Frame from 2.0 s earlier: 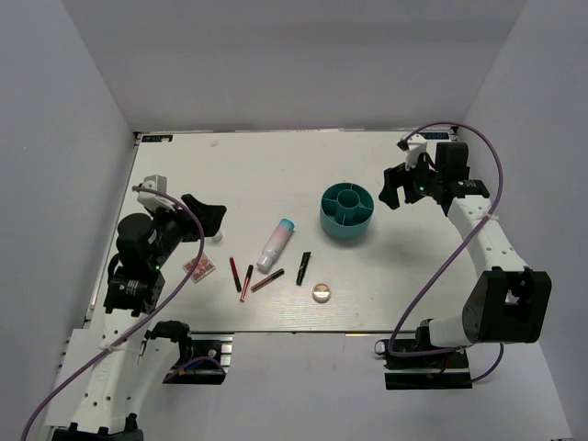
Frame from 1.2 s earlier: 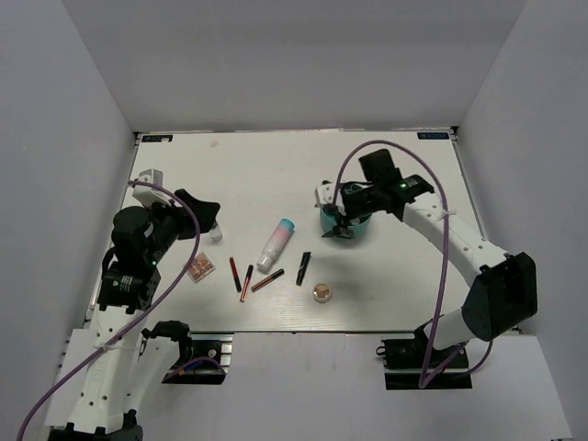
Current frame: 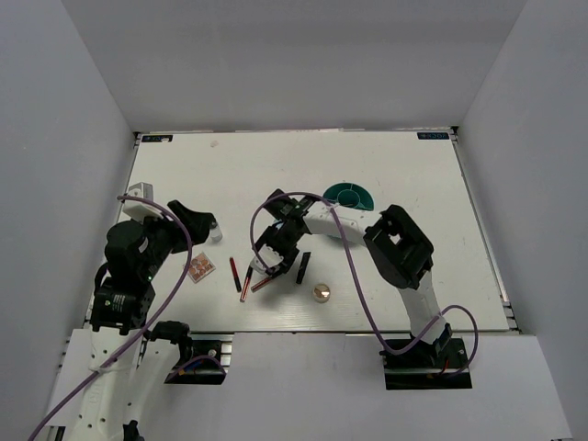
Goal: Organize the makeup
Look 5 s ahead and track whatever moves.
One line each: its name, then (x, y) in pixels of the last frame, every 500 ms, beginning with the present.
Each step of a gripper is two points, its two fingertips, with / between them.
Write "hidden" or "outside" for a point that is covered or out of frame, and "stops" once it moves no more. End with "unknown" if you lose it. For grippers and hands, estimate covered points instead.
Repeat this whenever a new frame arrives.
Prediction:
pink and white bottle with teal cap: (276, 245) hidden (277, 220) (301, 173) (343, 173) (352, 181) (355, 185) (355, 194) (353, 202) stops
left gripper: (170, 202)/(213, 215) (170, 203)/(213, 216) (173, 204)/(217, 217) (175, 203)/(220, 216) (179, 202)/(224, 217) (182, 202)/(226, 218) (186, 202)/(226, 220) (198, 199)/(226, 223) (207, 198)/(221, 230) (214, 192)/(223, 226) (214, 210)/(220, 227)
right gripper: (286, 268)/(259, 245) (278, 261)/(259, 248) (277, 235)/(267, 220) (304, 179)/(298, 168) (344, 175)/(340, 167) (352, 180)/(350, 172) (354, 184)/(353, 177) (352, 195)/(352, 187) (350, 199)/(356, 181) (352, 200)/(359, 179) (356, 199)/(363, 179)

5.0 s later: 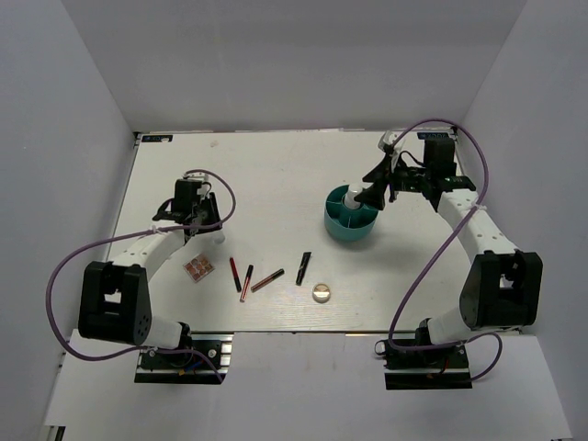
small clear bottle with black cap: (217, 232) (258, 197) (319, 180) (334, 181) (334, 188) (342, 193) stops
left gripper: (213, 211)/(219, 228) (251, 185)/(257, 193) (316, 169)/(319, 176) (334, 171)/(330, 178) (337, 178)/(331, 185) (339, 172)/(336, 188) (299, 146)/(313, 173) (250, 192)/(273, 220) (225, 216)/(251, 244) (218, 220)/(245, 247) (214, 221)/(242, 247)
right gripper: (356, 199)/(363, 179) (361, 198)/(369, 181) (363, 201)/(376, 182) (365, 203)/(378, 185) (366, 203)/(379, 185) (365, 207)/(379, 185) (364, 226)/(374, 195) (348, 262)/(344, 241) (331, 283)/(315, 258) (313, 289)/(294, 270) (310, 289)/(294, 273)

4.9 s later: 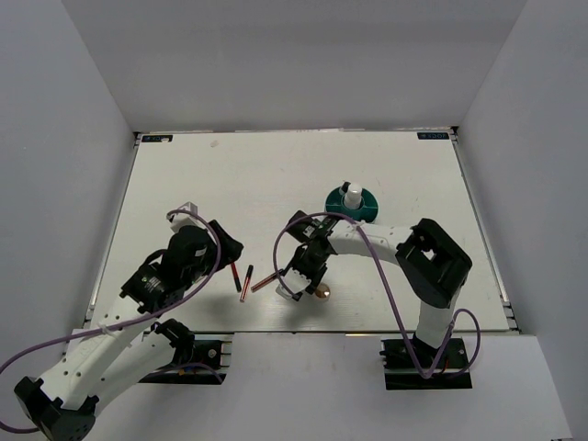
black makeup tube: hidden hidden (312, 238) (355, 186) (369, 172) (364, 182) (361, 186) hidden hidden hidden hidden
left gripper: (214, 220)/(243, 247) (211, 224)/(241, 249) (215, 227)/(243, 253) (222, 226)/(249, 252) (224, 225)/(252, 252) (224, 225)/(252, 252) (227, 225)/(253, 253) (226, 240)/(252, 259) (217, 274)/(244, 267) (219, 267)/(244, 260) (226, 263)/(241, 261)
right gripper: (311, 290)/(294, 273) (302, 273)/(296, 268) (307, 240)/(303, 234) (349, 186)/(348, 179) (364, 170)/(365, 164) (360, 179)/(362, 173) (359, 183)/(362, 176) (367, 179)/(376, 166) (383, 169)/(397, 152) (375, 188)/(380, 178) (373, 198)/(377, 187)

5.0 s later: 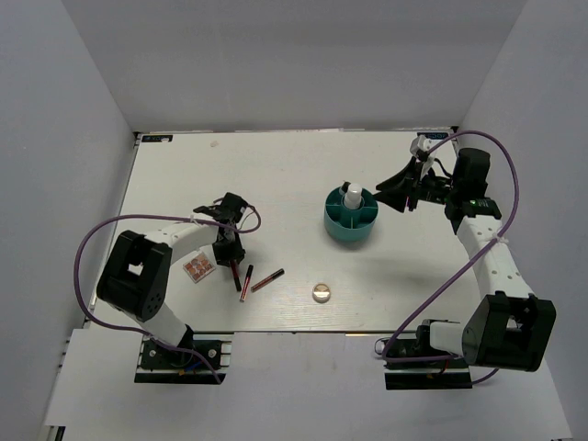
dark red lip gloss with black cap: (235, 274) (243, 267) (289, 220) (327, 192) (340, 199) (339, 208) (336, 215) stops
left gripper: (225, 264)/(241, 261) (238, 256)/(244, 255) (288, 204)/(290, 207) (329, 173)/(328, 178) (340, 182)/(338, 188) (339, 191)/(335, 197) (340, 189)/(334, 204) (302, 200)/(305, 222) (243, 265)/(273, 262) (241, 264)/(268, 263) (240, 267)/(262, 266)
right gripper: (373, 197)/(377, 186) (372, 206)/(376, 189) (371, 207)/(374, 198) (372, 208)/(373, 204) (372, 209)/(373, 205) (372, 210)/(373, 207) (365, 216)/(367, 212) (358, 237)/(359, 228) (350, 257)/(346, 243) (343, 261)/(340, 246) (336, 267)/(332, 252)

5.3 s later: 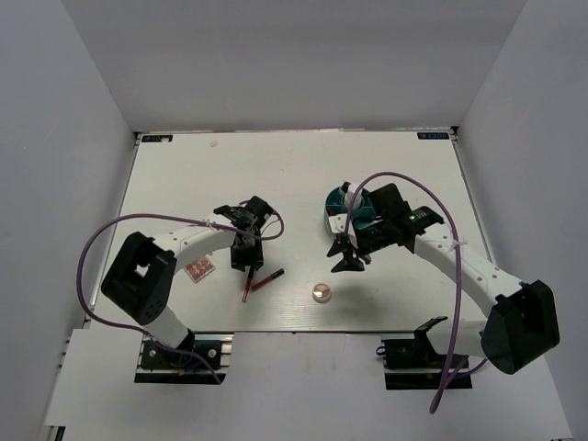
orange-red lip gloss with black cap: (248, 284) (249, 284) (257, 267) (286, 225) (324, 203) (339, 207) (337, 210) (338, 218) (338, 220) hidden (338, 220)
copper lip gloss with black cap: (267, 280) (270, 281) (280, 283) (292, 287) (301, 289) (307, 291) (309, 291) (310, 291) (310, 291) (310, 291) hidden
left gripper: (239, 269)/(258, 268) (246, 271)/(254, 270) (254, 254)/(261, 254) (284, 209)/(288, 211) (325, 184)/(322, 190) (339, 188)/(336, 195) (335, 191)/(331, 200) (338, 186)/(329, 203) (268, 176)/(295, 195) (207, 218)/(245, 237) (199, 223)/(236, 243)
right gripper: (332, 271)/(327, 255) (332, 271)/(327, 255) (332, 270)/(328, 253) (339, 266)/(337, 254) (353, 257)/(352, 253) (360, 249)/(358, 245) (360, 248)/(358, 244) (350, 264)/(349, 252) (337, 284)/(328, 271) (325, 310)/(303, 289) (310, 317)/(295, 298)

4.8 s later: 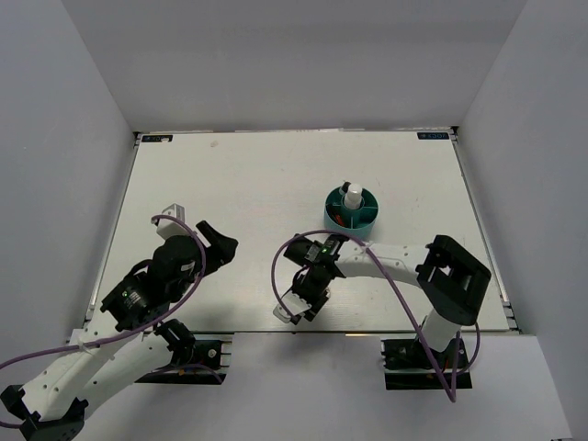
copper lip gloss with black cap: hidden hidden hidden hidden hidden hidden hidden (321, 214) (333, 205) stops
right gripper: (312, 318)/(295, 298) (308, 315)/(294, 299) (312, 317)/(298, 303) (311, 316)/(301, 306) (304, 309)/(297, 304) (294, 292)/(288, 288) (289, 255)/(283, 252) (306, 213)/(302, 209) (323, 202)/(320, 197) stops

